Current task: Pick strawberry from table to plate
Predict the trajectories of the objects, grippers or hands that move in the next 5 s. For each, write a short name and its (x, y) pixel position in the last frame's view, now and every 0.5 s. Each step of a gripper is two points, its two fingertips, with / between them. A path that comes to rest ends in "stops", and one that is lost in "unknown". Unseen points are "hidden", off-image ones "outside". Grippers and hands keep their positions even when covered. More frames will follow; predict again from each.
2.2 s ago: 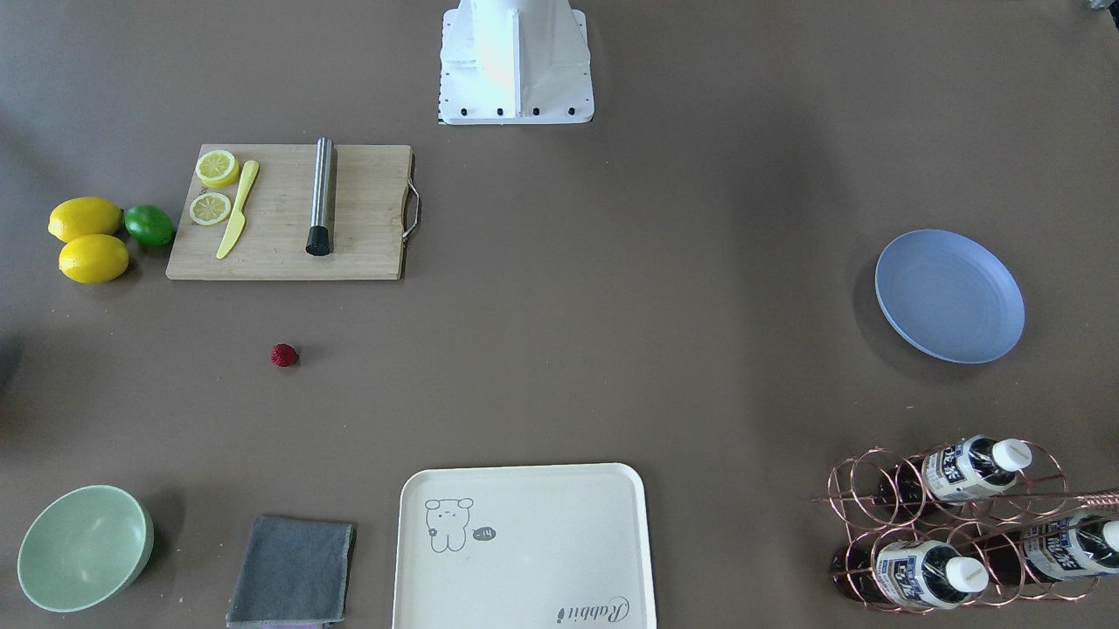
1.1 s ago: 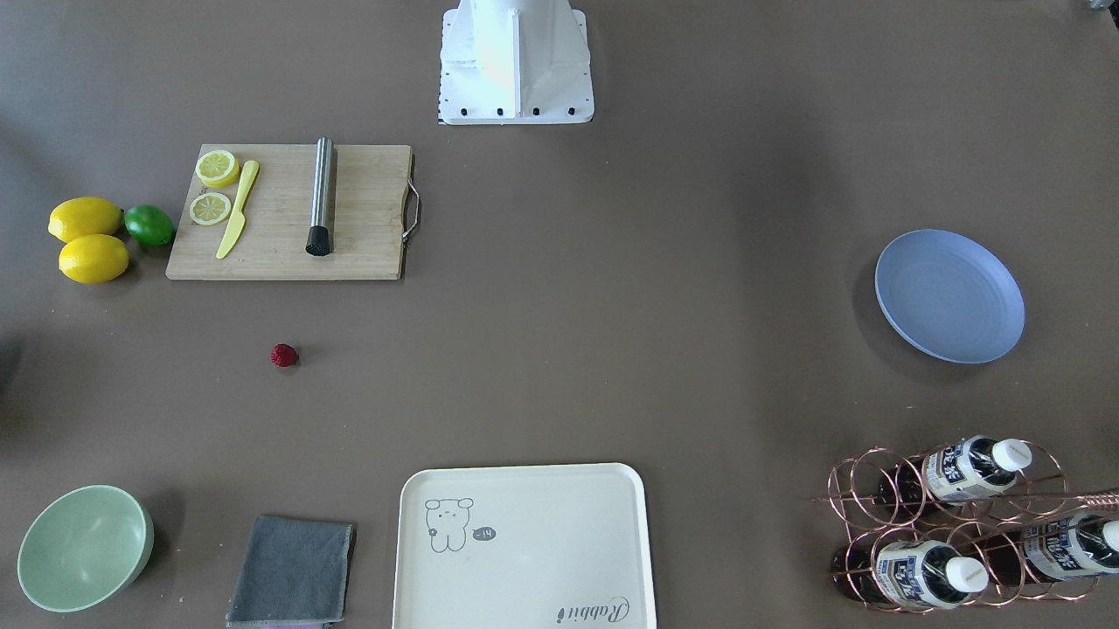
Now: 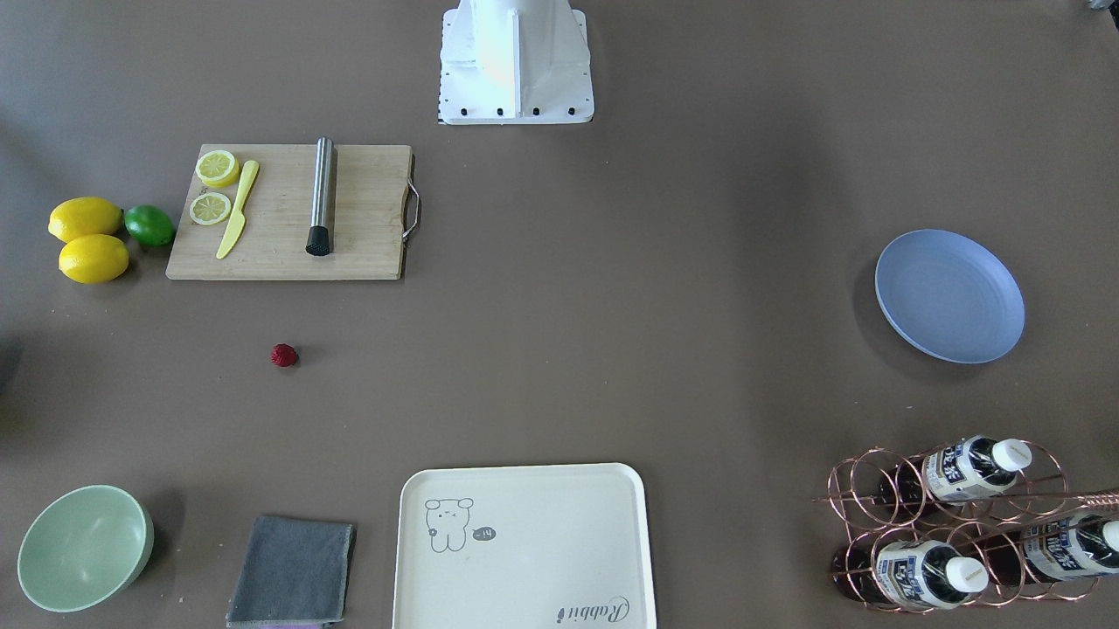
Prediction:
robot's left gripper: outside outside outside outside outside outside outside outside outside outside outside/(1075, 264)

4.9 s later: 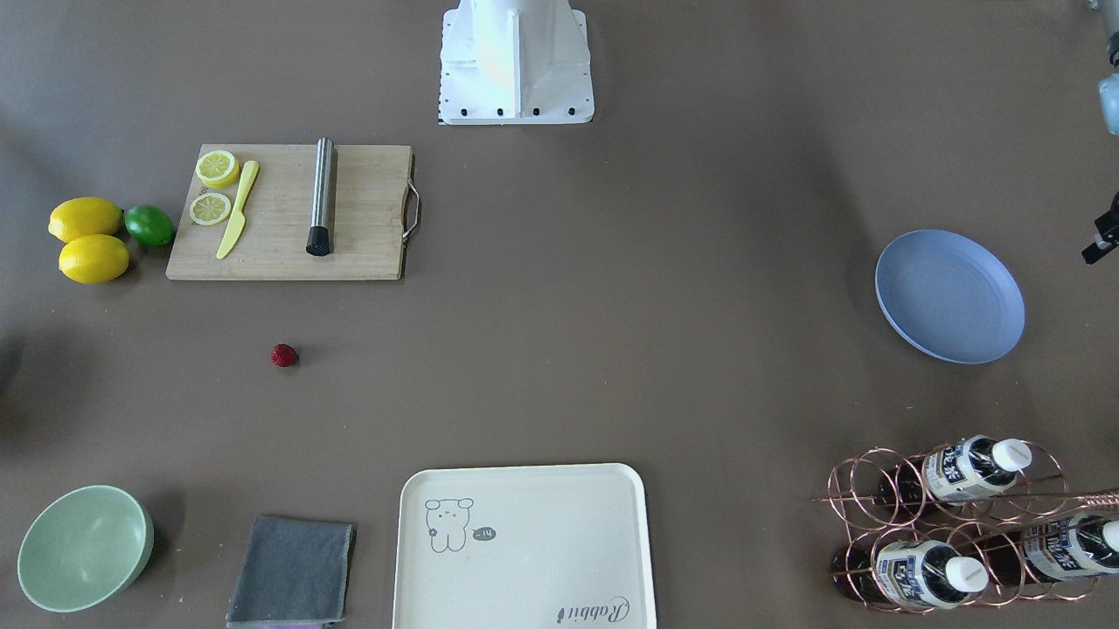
blue plate: (949, 295) (949, 295) (949, 295) (947, 291) (941, 283) (908, 276) (848, 269) (761, 266) (618, 273) (548, 266) (508, 267)
robot's left gripper: outside/(1091, 257) (1104, 288)/(1046, 277) (1070, 298)/(1014, 285) (1040, 299)/(988, 286) (1008, 294)/(994, 290) (993, 288)/(990, 287) (974, 274)/(972, 273) (832, 264)/(830, 264) (661, 265)/(659, 265) (583, 249)/(581, 249) (563, 244)/(561, 244)
robot's right gripper: outside outside outside outside outside outside (28, 303)/outside (154, 321)/(83, 325) (235, 319)/(168, 320) (259, 315)/(193, 317) (268, 313)/(202, 315)

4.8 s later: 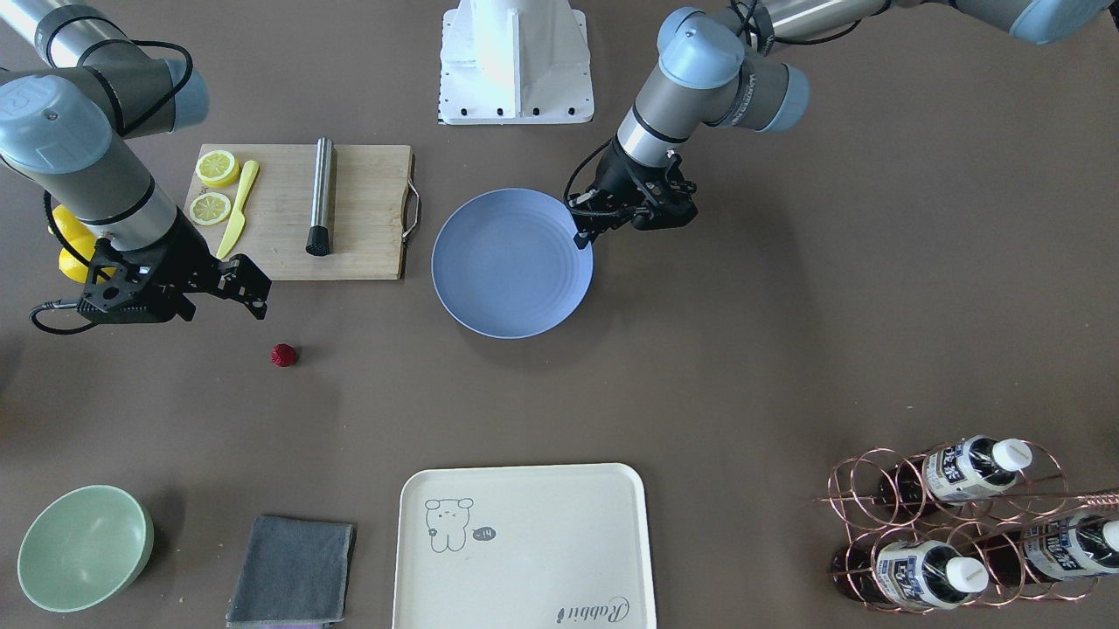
red strawberry: (283, 355) (283, 355) (283, 355) (283, 355) (283, 355) (295, 352) (343, 343) (392, 333) (438, 322) (473, 301) (501, 284)
robot's left gripper: (568, 244)/(566, 244) (568, 252)/(565, 252) (593, 269)/(573, 272) (617, 268)/(568, 275) (620, 271)/(571, 278) (624, 274)/(574, 282) (635, 282)/(583, 286) (723, 309)/(664, 304) (859, 299)/(795, 291) (970, 284)/(908, 278) (987, 280)/(926, 275)
robot's right gripper: (264, 314)/(199, 315) (271, 312)/(206, 314) (287, 325)/(222, 326) (304, 345)/(240, 346) (312, 352)/(248, 354) (307, 357)/(265, 359) (304, 366)/(283, 367) (359, 361)/(337, 362) (458, 320)/(437, 322) (510, 291)/(490, 294) (515, 283)/(496, 286)

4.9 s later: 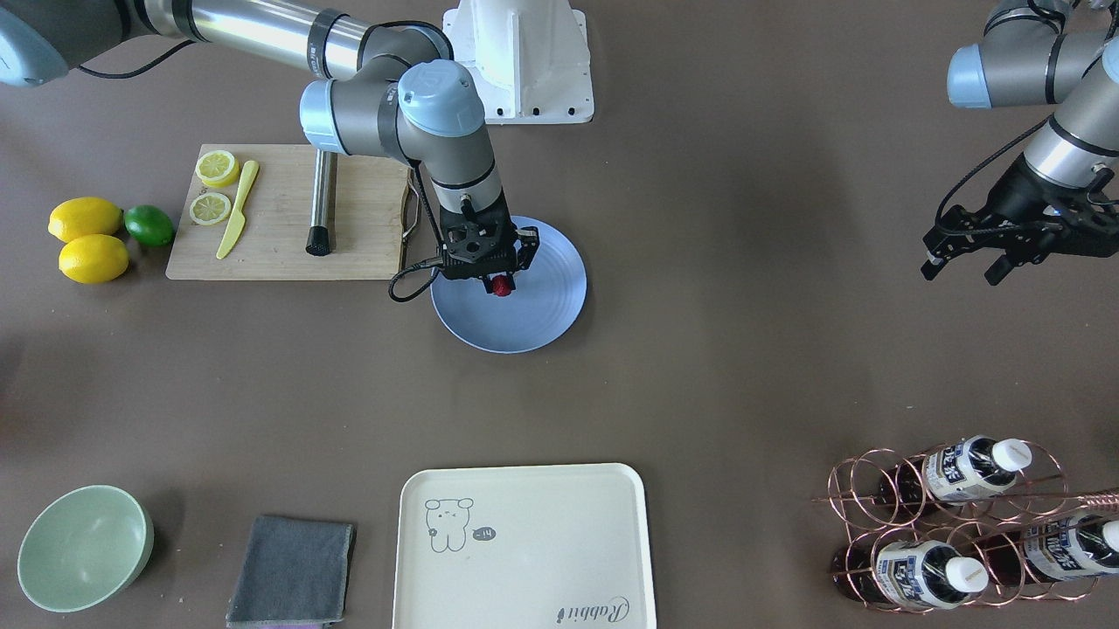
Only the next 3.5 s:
robot's left gripper: (987, 280)/(925, 275) (989, 280)/(927, 275) (996, 278)/(934, 273) outside/(1047, 252) outside outside stops
robot's right gripper: (514, 285)/(494, 289) (521, 278)/(494, 282) (507, 292)/(445, 302) (314, 335)/(244, 351) (5, 364)/outside outside outside outside

